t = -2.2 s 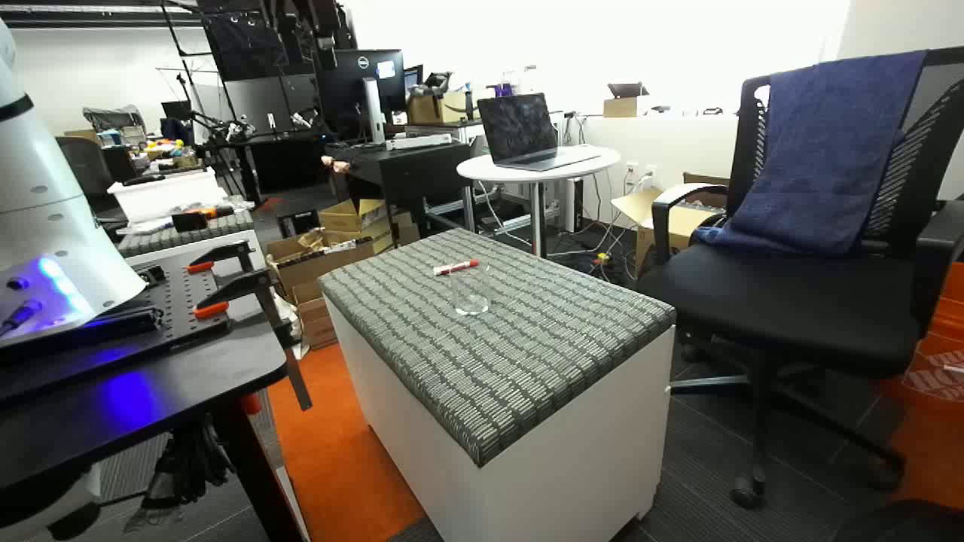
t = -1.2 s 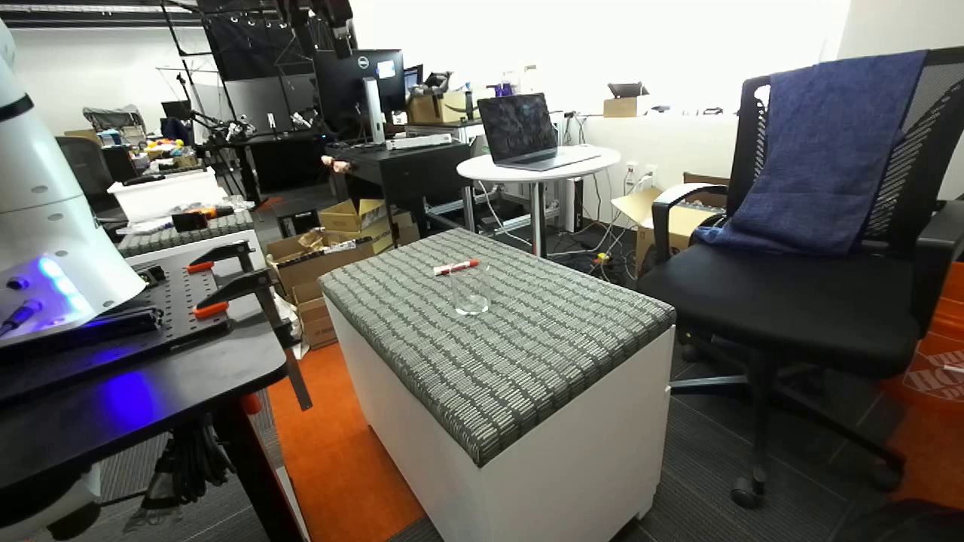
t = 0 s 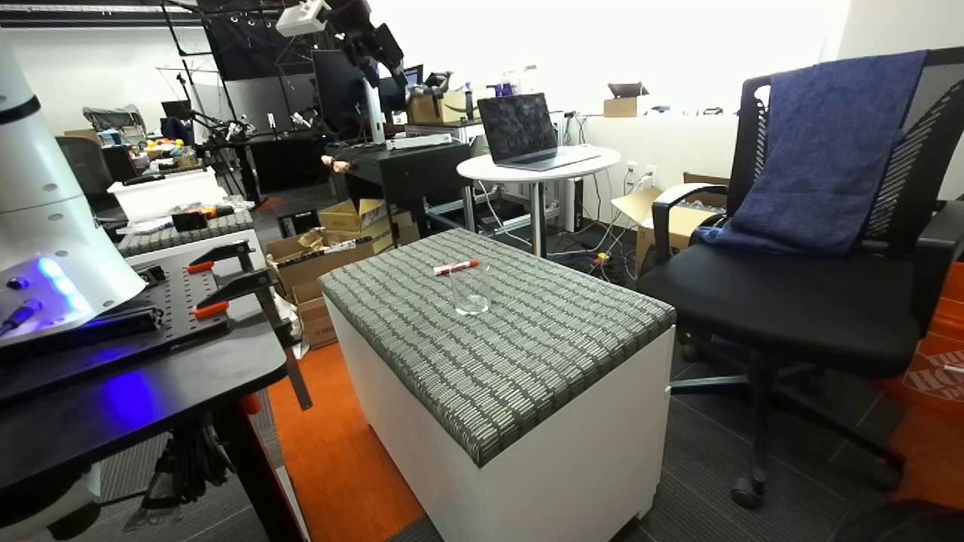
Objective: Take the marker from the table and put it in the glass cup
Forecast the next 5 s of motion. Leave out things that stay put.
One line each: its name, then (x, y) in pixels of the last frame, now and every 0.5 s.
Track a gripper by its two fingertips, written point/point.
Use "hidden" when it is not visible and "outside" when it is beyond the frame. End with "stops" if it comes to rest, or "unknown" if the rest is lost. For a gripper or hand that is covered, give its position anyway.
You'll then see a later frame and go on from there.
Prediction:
gripper: (404, 85)/(379, 85) (416, 113)/(394, 110) (426, 143)/(406, 138) (424, 178)/(407, 171) (422, 190)/(406, 181) (426, 193)/(410, 184) (435, 206)/(422, 197) (437, 224)/(424, 213) (440, 239)/(428, 227) (444, 249)/(432, 237) (451, 255)/(439, 243)

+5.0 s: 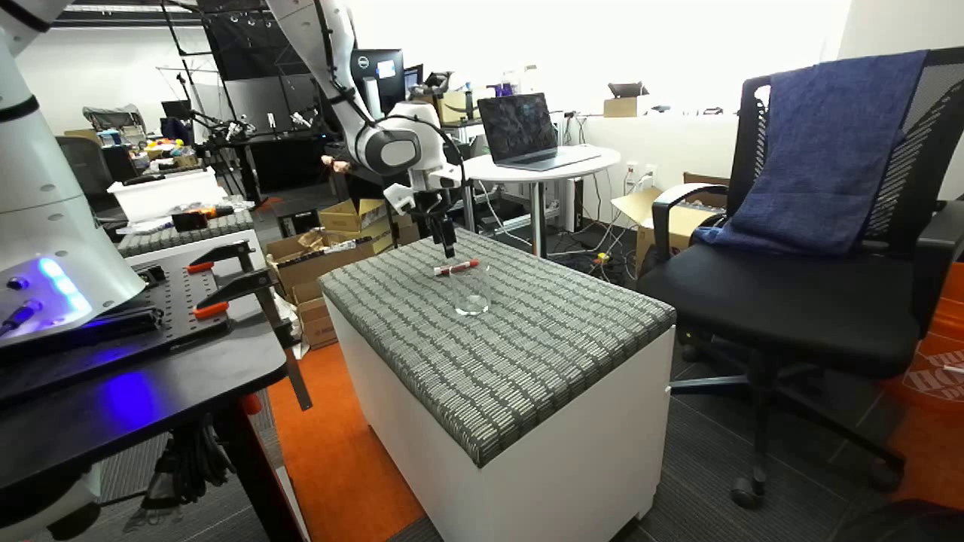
red and white marker: (456, 267) (456, 267) (456, 267) (456, 267) (456, 267) (456, 267) (463, 255) (469, 242) (473, 229) stops
gripper: (451, 255)/(439, 243) (454, 261)/(444, 249) (459, 263)/(449, 251) (463, 267)/(452, 255) (461, 274)/(452, 263) (461, 271)/(458, 268) (465, 266)/(462, 263) (474, 248)/(472, 246) (479, 232)/(478, 231) (479, 225)/(480, 225) (472, 225)/(475, 225)

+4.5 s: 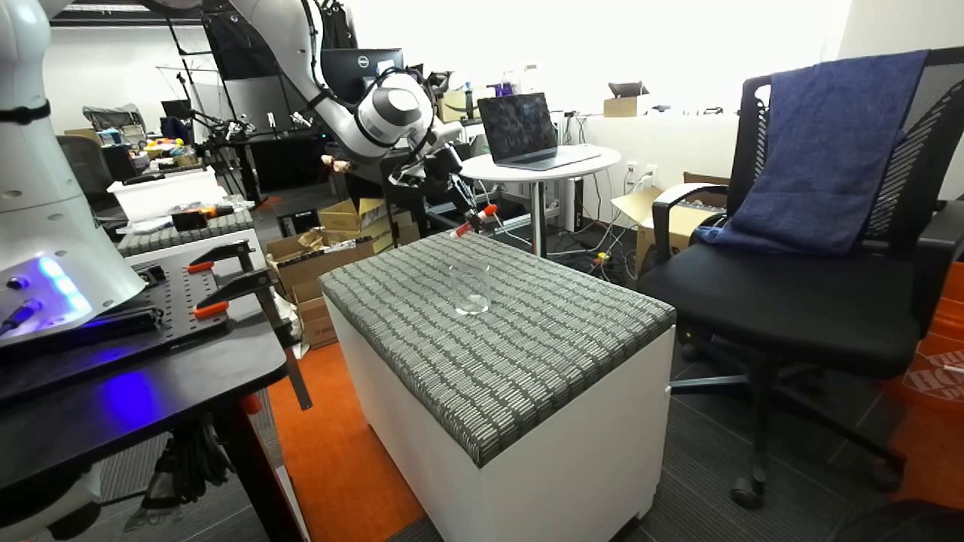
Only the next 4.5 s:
red and white marker: (474, 221) (473, 226) (471, 230) (470, 237) (471, 255) (471, 273) (471, 282) stops
gripper: (478, 225)/(480, 225) (472, 226)/(475, 225) (472, 228)/(476, 227) (474, 238)/(479, 237) (476, 247)/(482, 246) (484, 249)/(492, 247) (479, 247)/(499, 243) (480, 238)/(503, 233) (472, 221)/(495, 217) (468, 208)/(484, 200)

